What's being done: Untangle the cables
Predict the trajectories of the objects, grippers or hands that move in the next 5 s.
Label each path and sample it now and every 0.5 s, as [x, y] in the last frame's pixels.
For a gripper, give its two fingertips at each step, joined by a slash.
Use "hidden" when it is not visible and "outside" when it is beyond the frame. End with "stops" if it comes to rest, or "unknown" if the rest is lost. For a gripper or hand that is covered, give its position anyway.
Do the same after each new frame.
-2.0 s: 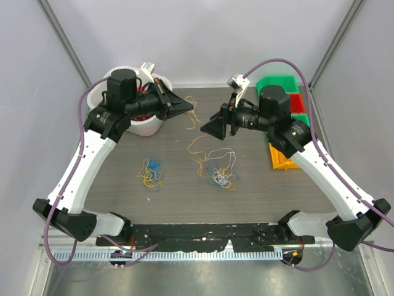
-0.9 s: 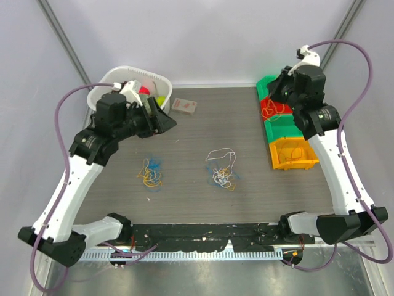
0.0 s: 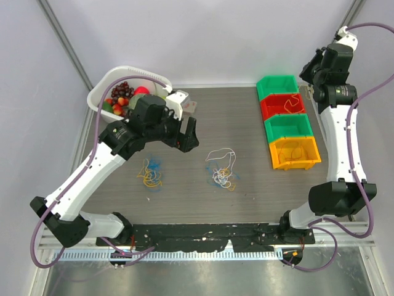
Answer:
long yellow cable: [297, 100] [286, 125] [287, 124] [288, 123] [287, 125] [291, 124] stops
long white cable: [222, 164] [222, 164] [222, 164] [222, 164] [222, 164] [222, 164] [222, 164] [222, 164] [222, 164] [222, 164] [214, 150]
blue cable: [221, 175] [221, 175] [221, 175] [221, 175] [221, 175] [221, 175] [221, 175] [221, 175] [221, 175] [221, 175] [213, 173]
short white cable: [221, 178] [221, 178] [221, 178] [221, 178] [221, 178] [221, 178] [221, 178] [221, 178] [221, 178] [221, 178] [214, 171]
short yellow cable: [227, 179] [227, 179] [227, 179] [227, 179] [227, 179] [227, 179] [227, 179] [227, 179] [227, 179] [227, 179] [221, 173]
robot's left gripper: [181, 133]/[199, 143] [179, 134]/[197, 144] [178, 134]/[196, 144] [175, 134]/[194, 145] [174, 135]/[193, 145] [175, 135]/[193, 145] [186, 148]/[199, 151] [201, 155]/[214, 156] [211, 150]/[221, 157] [220, 160]/[220, 160] [213, 141]/[213, 142]
robot's right gripper: [306, 68]/[306, 68] [292, 105]/[292, 105] [285, 125]/[285, 125] [282, 111]/[282, 111] [283, 122]/[283, 122] [282, 121]/[283, 125] [284, 119]/[295, 129] [281, 119]/[295, 126] [235, 150]/[244, 154] [236, 153]/[245, 157] [223, 165]/[233, 168]

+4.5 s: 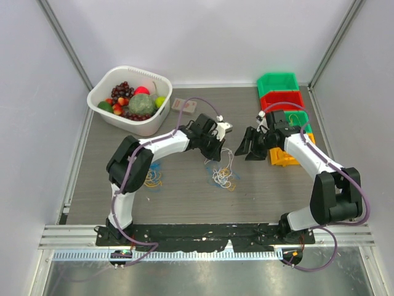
long white cable: [222, 164] [214, 149] [205, 133] [198, 119] [194, 108] [191, 110] [190, 104] [183, 93] [170, 111] [210, 116] [183, 119]
blue cable: [221, 175] [213, 173] [204, 170] [195, 173] [186, 182] [188, 178] [192, 177] [197, 175] stops
short white cable: [221, 178] [213, 170] [206, 163] [199, 160] [194, 166] [191, 162] [204, 169] [213, 179] [212, 173] stops
short yellow cable: [227, 179] [220, 172] [213, 165] [208, 164] [205, 171] [194, 175] [205, 183] [216, 188] [218, 185] stops
robot's left gripper: [220, 160]/[220, 160] [212, 139]/[213, 139] [211, 92]/[211, 93] [216, 73]/[216, 73] [207, 43]/[207, 44] [194, 33]/[194, 33] [203, 27]/[203, 27] [163, 6]/[163, 6] [184, 30]/[184, 30] [204, 70]/[204, 69] [208, 66]/[208, 65]
robot's right gripper: [236, 155]/[245, 159] [221, 165]/[231, 168] [218, 171]/[228, 174] [199, 126]/[207, 123] [208, 169]/[217, 170] [214, 150]/[226, 147] [182, 137]/[191, 129] [206, 171]/[217, 168] [209, 130]/[223, 125] [194, 103]/[206, 94] [191, 100]/[203, 94]

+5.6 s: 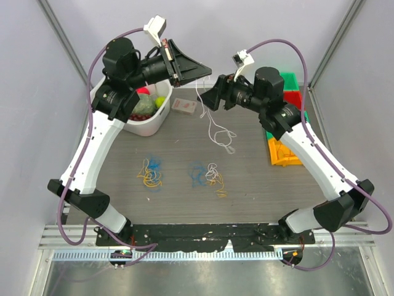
long white cable: [215, 122] [193, 120] [211, 122] [197, 119] [207, 121] [205, 125] [202, 122] [198, 122] [196, 120] [191, 114] [192, 119]
robot's left gripper: [211, 70]/[211, 70] [209, 70]/[209, 70] [209, 70]/[209, 70] [211, 71]/[211, 71] [211, 71]/[211, 71] [211, 72]/[211, 72] [195, 69]/[195, 68] [187, 67]/[187, 67] [194, 67]/[194, 66] [199, 65]/[199, 65] [202, 67]/[202, 67]
robot's right gripper: [199, 97]/[212, 92] [205, 109]/[219, 103] [196, 106]/[210, 99] [193, 102]/[206, 97] [192, 98]/[201, 94] [194, 95]/[199, 93] [206, 105]/[219, 99] [176, 110]/[190, 100] [180, 96]/[192, 88] [182, 100]/[186, 94] [185, 91]/[185, 91]

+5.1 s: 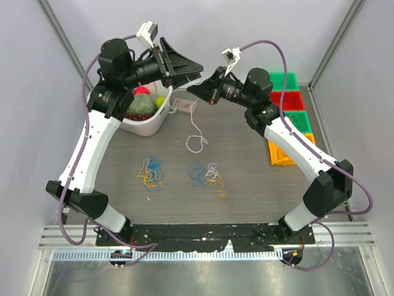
long white cable: [192, 121] [244, 83] [279, 85] [286, 79] [289, 84] [278, 104] [277, 108] [279, 105] [284, 98] [287, 93] [279, 102]
robot's left gripper: [200, 73]/[202, 66] [161, 102]/[177, 100] [159, 114]/[177, 117] [161, 112]/[179, 114] [159, 110]/[179, 113] [158, 110]/[178, 113] [157, 111]/[177, 114] stops
robot's right gripper: [189, 88]/[189, 88] [247, 68]/[247, 68] [286, 67]/[286, 67] [297, 60]/[298, 60] [302, 64]/[302, 64] [288, 94]/[288, 94] [286, 104]/[286, 104] [295, 94]/[295, 94] [301, 79]/[301, 79] [302, 79]/[302, 79] [294, 97]/[294, 97]

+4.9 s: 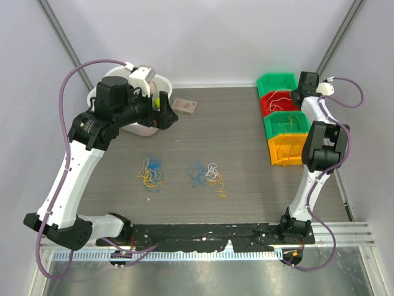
blue cable: [198, 175] [198, 175] [198, 175] [198, 175] [198, 175] [198, 175] [198, 175] [199, 175] [197, 171] [191, 152] [191, 137]
short white cable: [212, 173] [212, 173] [212, 173] [212, 173] [212, 173] [212, 173] [212, 173] [211, 173] [214, 171] [224, 168] [232, 170]
short yellow cable: [218, 184] [218, 184] [218, 184] [218, 184] [218, 184] [218, 184] [218, 185] [218, 185] [220, 185] [228, 183] [234, 182]
robot's left gripper: [157, 111]/[178, 117] [158, 111]/[179, 117] [158, 112]/[179, 118] [158, 112]/[179, 118] [159, 113]/[180, 119] [164, 127]/[182, 127] [163, 165]/[176, 161] [187, 163]/[201, 160] [193, 164]/[193, 164] [166, 125]/[167, 125] [168, 99]/[168, 99]
robot's right gripper: [294, 98]/[294, 98] [293, 99]/[293, 100] [290, 96]/[290, 96] [281, 100]/[283, 105] [285, 92]/[293, 101] [245, 102]/[257, 107] [212, 155]/[223, 156] [211, 177]/[221, 178] [217, 180]/[218, 180] [236, 179]/[236, 179] [221, 145]/[235, 143]

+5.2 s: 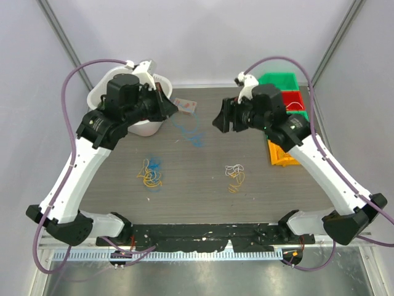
blue cable: [191, 133] [194, 145] [195, 154] [194, 150] [190, 141] [211, 117] [259, 85] [273, 78] [274, 67] [272, 74] hidden
robot's left gripper: [177, 108]/[178, 108] [189, 125]/[189, 125] [190, 124]/[190, 124] [190, 120]/[190, 120] [188, 116]/[190, 116] [149, 108]/[165, 106] [144, 109]/[165, 112] [141, 102]/[162, 106] [144, 103]/[165, 107] [141, 102]/[162, 106] [139, 104]/[159, 108]
robot's right gripper: [214, 123]/[228, 119] [188, 131]/[196, 122] [181, 136]/[190, 126] [179, 131]/[190, 122] [184, 124]/[184, 124] [219, 88]/[219, 88] [273, 61]/[273, 61] [283, 61]/[283, 61] [289, 42]/[289, 42] [284, 59]/[284, 59] [289, 73]/[289, 73]

